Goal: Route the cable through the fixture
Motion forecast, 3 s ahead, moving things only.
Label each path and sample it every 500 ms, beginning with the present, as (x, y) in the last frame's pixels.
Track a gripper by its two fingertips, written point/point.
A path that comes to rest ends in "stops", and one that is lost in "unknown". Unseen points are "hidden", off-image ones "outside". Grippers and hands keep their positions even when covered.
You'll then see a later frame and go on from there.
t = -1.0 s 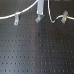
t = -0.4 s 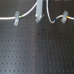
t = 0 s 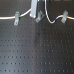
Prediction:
white cable with colored bands: (38, 13) (38, 13) (37, 14) (37, 14) (37, 15) (37, 16) (37, 16)
robot gripper: outside (42, 2)/(41, 0) (39, 3)/(38, 1) (36, 5)/(35, 3) (35, 8)/(35, 5) (36, 12)/(36, 10) (37, 12)/(36, 10)

